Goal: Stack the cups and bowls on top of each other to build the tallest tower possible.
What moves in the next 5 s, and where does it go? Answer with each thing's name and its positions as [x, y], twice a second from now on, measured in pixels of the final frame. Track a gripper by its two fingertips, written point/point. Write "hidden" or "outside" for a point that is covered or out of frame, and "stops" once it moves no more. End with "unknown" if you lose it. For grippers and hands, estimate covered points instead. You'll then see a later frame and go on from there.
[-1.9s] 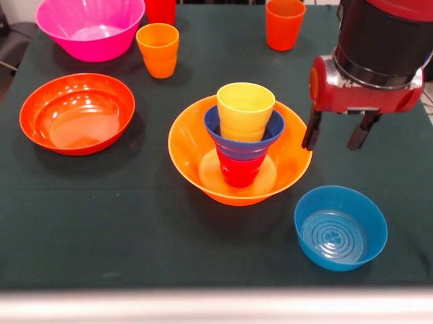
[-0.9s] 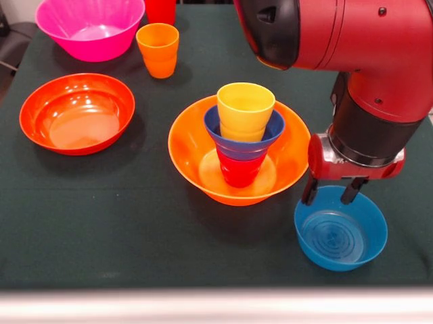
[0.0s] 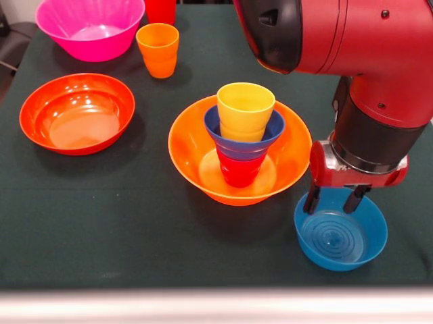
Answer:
light blue bowl: [340, 228] [340, 228] [340, 228] [340, 228] [340, 228] [341, 229] [344, 232] [348, 234] [361, 226] [396, 198] [424, 172]
gripper: [346, 213]/[316, 213] [340, 217]/[310, 217] [318, 219]/[286, 218] [320, 220]/[288, 219] [313, 222]/[283, 221] [306, 229]/[278, 228] [301, 233]/[286, 233] [305, 237]/[305, 237] [316, 233]/[316, 233] [352, 203]/[352, 203] [379, 180]/[379, 180]

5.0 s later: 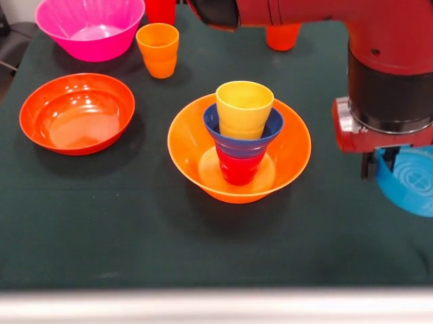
light blue bowl: [424, 172] [421, 111] [375, 35] [301, 1] [240, 1] [230, 23] [250, 28] [260, 19] [273, 24] [269, 35] [251, 47]
gripper: [379, 180]/[379, 180] [378, 122]/[378, 122] [335, 28]/[335, 28] outside outside [187, 30]/[187, 30] [210, 39]/[210, 39] [219, 30]/[219, 30] [234, 36]/[234, 36] [232, 48]/[232, 48] [213, 64]/[213, 64]

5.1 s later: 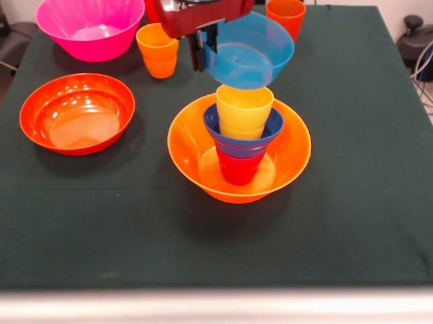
light blue bowl: [247, 50] [255, 62] [266, 67] [267, 71] [264, 82] [263, 82] [268, 82] [263, 78] [254, 74] [251, 75] [246, 77]
gripper: [209, 67]/[209, 67] [216, 79]/[216, 79] [236, 88]/[236, 88] [234, 95]/[234, 95] [227, 99]/[227, 99] [228, 99]/[216, 104] [236, 93]/[206, 104] [226, 85]/[213, 90] [217, 87]/[217, 87] [216, 87]/[216, 87] [205, 89]/[205, 89]

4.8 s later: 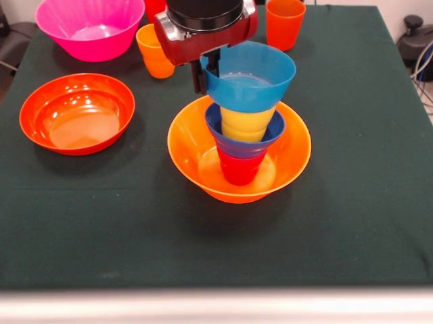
light blue bowl: [248, 76] [242, 77] [239, 78] [239, 78] [239, 78] [239, 78] [242, 77] [243, 76] [238, 75] [224, 71] [226, 74]
gripper: [210, 88]/[210, 88] [202, 89]/[202, 89] [202, 89]/[202, 89] [202, 89]/[202, 89] [203, 89]/[203, 89] [203, 89]/[203, 89] [204, 88]/[204, 88] [206, 88]/[206, 88] [221, 81]/[191, 92] [219, 75]/[188, 86] [205, 79]/[201, 81]

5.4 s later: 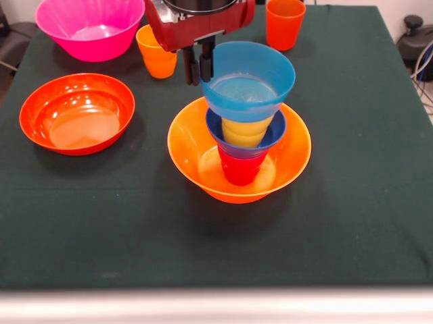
gripper: [204, 80]/[204, 80] [205, 80]/[205, 80] [208, 74]/[206, 75] [222, 64]/[190, 75] [221, 61]/[190, 72] [235, 11]/[203, 23] outside outside outside outside outside

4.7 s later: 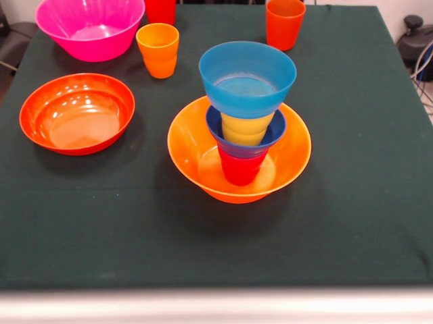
gripper: outside outside outside outside outside [171, 1]/[149, 10] [177, 9]/[157, 19] [182, 14]/[163, 24] [188, 22]/[169, 33] [195, 37]/[183, 44] [189, 44]/[189, 44]

